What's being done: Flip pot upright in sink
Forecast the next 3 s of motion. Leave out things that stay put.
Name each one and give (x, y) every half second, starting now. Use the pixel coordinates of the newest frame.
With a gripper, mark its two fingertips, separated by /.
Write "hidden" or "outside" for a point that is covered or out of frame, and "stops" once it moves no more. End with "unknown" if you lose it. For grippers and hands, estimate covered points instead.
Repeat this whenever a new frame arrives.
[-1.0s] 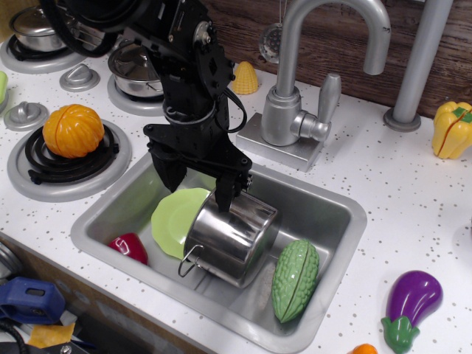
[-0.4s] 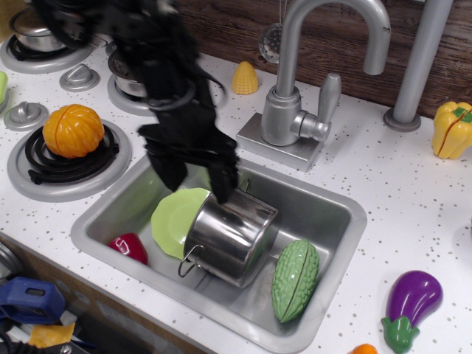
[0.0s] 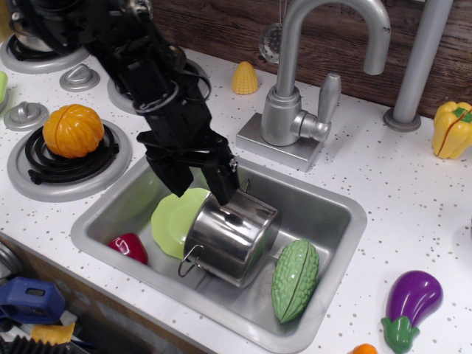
stainless steel pot: (232, 237) (232, 237) (232, 237) (235, 237) (240, 237) (235, 235) (205, 227)
black robot gripper: (180, 196)/(223, 204) (188, 205)/(226, 204) (196, 214)/(228, 204) (207, 216)/(232, 207) (219, 219)/(232, 215) (221, 218)/(229, 216) (207, 206)/(216, 207)

